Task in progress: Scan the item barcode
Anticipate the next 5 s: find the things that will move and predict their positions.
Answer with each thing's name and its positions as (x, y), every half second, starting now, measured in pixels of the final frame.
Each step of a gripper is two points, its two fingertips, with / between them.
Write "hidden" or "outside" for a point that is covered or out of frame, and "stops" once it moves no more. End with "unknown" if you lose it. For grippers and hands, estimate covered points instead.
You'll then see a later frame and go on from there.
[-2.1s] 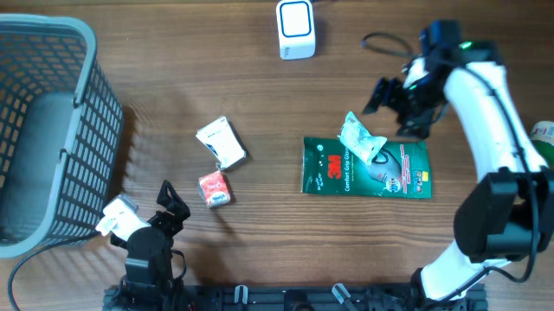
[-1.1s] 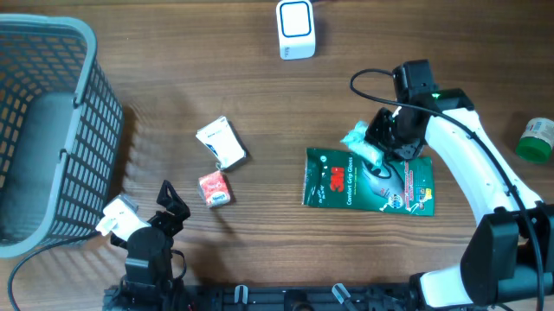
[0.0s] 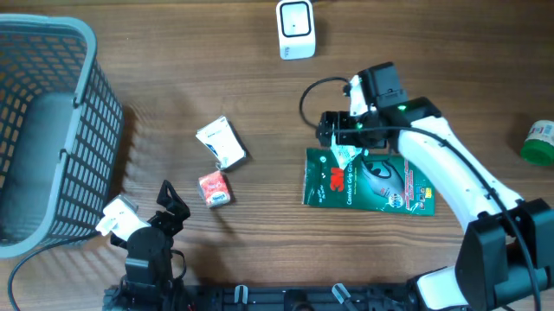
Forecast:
small teal wipes packet: (346, 149) (343, 145) (340, 141) (347, 131) (348, 112) (347, 62) (346, 12) (325, 7) (299, 15) (412, 51) (526, 86)
robot's right gripper: (318, 134)/(355, 135) (324, 142)/(365, 139) (339, 140)/(360, 171) (360, 145)/(361, 146) (355, 120)/(358, 119) (376, 64)/(379, 64) outside (308, 24)/(309, 22) (307, 17)/(308, 15) (482, 37)/(484, 36) (509, 79)/(541, 76)

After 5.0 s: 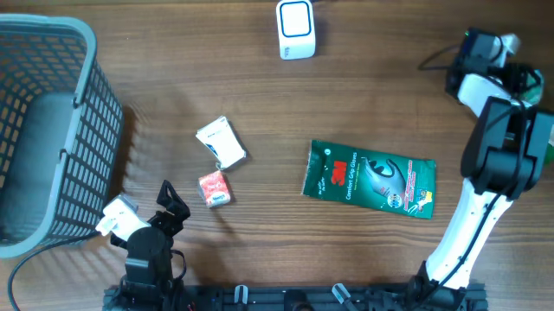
small teal wipes packet: (526, 86) hidden (503, 91) stops
green 3M gloves pack: (369, 179) (369, 179) (369, 179) (351, 171) (334, 163) (330, 165) (316, 166) (304, 170) (303, 170) (304, 164) (306, 158)
robot's left gripper: (133, 209)/(166, 184) (133, 209)/(166, 184) (133, 209)/(166, 184) (133, 209)/(166, 184) (133, 209)/(166, 184) (133, 209)/(166, 184) (133, 209)/(166, 184) (143, 196)/(174, 175) (208, 176)/(223, 178) (253, 197)/(265, 211) (293, 201)/(308, 203)
robot's right gripper: (509, 79)/(541, 76) (414, 32)/(473, 41) (353, 163)/(384, 193) (367, 178)/(371, 217) (356, 167)/(356, 168) (337, 179)/(338, 179) (311, 170)/(311, 170) (303, 177)/(303, 176) (304, 172)/(304, 172) (305, 170)/(305, 168) (308, 167)/(309, 165)

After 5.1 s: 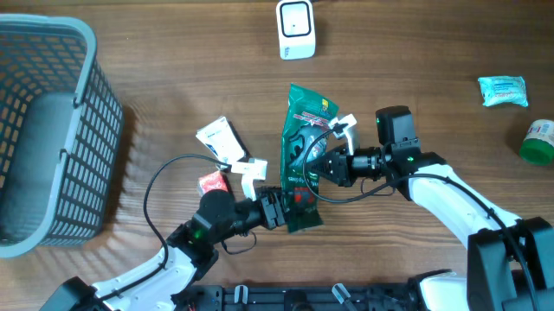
green 3M gloves pack: (306, 157) (304, 184) (266, 146) (252, 132) (266, 139) (283, 142) (300, 105) (314, 67) (316, 70) (316, 79) (309, 85)
robot's left gripper: (299, 192)/(309, 195) (309, 197)/(309, 197) (249, 139)/(249, 139) (234, 124)/(234, 124) (251, 132)/(251, 132) (267, 138)/(267, 138) (276, 170)/(262, 136) (260, 187)/(254, 151) (249, 215)/(247, 177) (230, 161)/(252, 142) (96, 152)/(145, 148)
robot's right gripper: (308, 167)/(309, 166) (312, 143)/(338, 150) (346, 140)/(374, 162) (315, 139)/(328, 123) (290, 161)/(289, 115) (286, 134)/(286, 133) (314, 101)/(314, 101) (322, 90)/(322, 90) (331, 99)/(330, 99) (331, 118)/(331, 118) (331, 119)/(331, 119)

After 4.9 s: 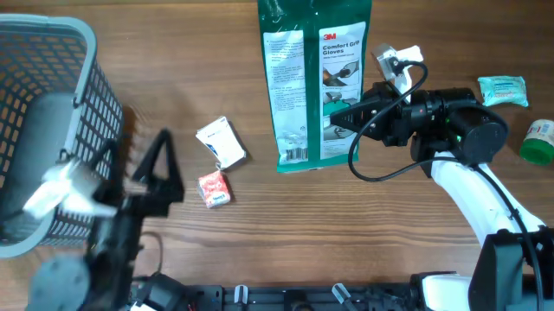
green 3M gloves pack: (314, 82) (290, 97) (283, 102) (279, 71) (246, 70) (249, 26) (258, 25) (346, 62) (484, 108) (536, 127) (537, 129)
robot's left gripper: (119, 137)/(167, 130) (66, 201)/(108, 186) (53, 236)/(90, 216) (69, 256)/(113, 231) stops
robot's right gripper: (331, 119)/(331, 118) (313, 134)/(313, 133) (307, 137)/(307, 137) (292, 107)/(292, 107) (288, 118)/(288, 118) (271, 25)/(271, 25) (272, 34)/(272, 34) (391, 36)/(391, 36) (530, 108)/(536, 110) (413, 44)/(447, 63) (228, 152)/(258, 129)

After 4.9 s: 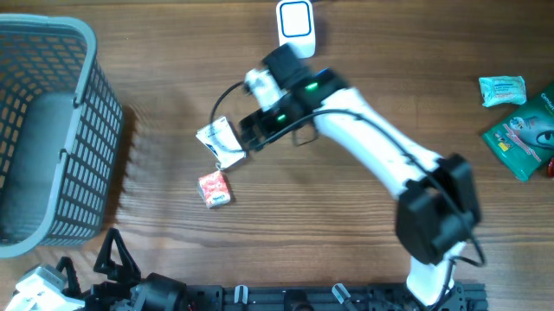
white sachet: (222, 143) (222, 143) (267, 143) (277, 144) (276, 147) (288, 154) (290, 149) (326, 168) (280, 124) (244, 78) (244, 78)
robot's right gripper: (243, 140)/(274, 120) (216, 157)/(245, 136) (259, 143)/(277, 145) (265, 127)/(293, 152) (268, 142)/(283, 158) (269, 130)/(282, 164) (276, 141)/(285, 160) (313, 168)/(319, 182) (272, 119)/(288, 129) (255, 42)/(282, 55) (234, 72)/(269, 83)

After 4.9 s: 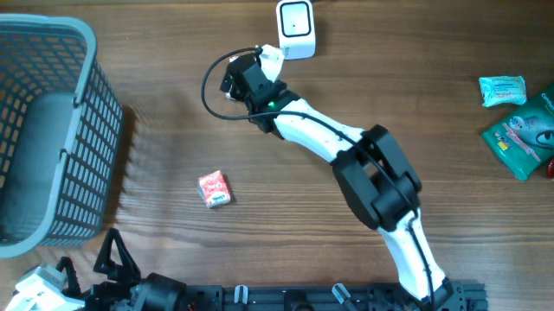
small teal wipes packet: (503, 91) (503, 91) (503, 91) (503, 91) (503, 91) (530, 112) (549, 126) stops
green 3M gloves pack: (537, 129) (537, 129) (537, 129) (537, 129) (537, 129) (543, 149) (547, 163) stops
white sachet: (244, 78) (244, 78) (253, 68) (286, 30) (307, 21) (435, 71) (516, 102) stops
robot's right gripper: (231, 70)/(266, 83) (224, 87)/(257, 88) (240, 86)/(254, 87) (293, 31)/(299, 37) (294, 30)/(299, 35) (476, 75)/(487, 88) (360, 51)/(399, 67) (227, 206)/(247, 170) (220, 222)/(223, 185) (218, 202)/(218, 201) (309, 152)/(309, 152)

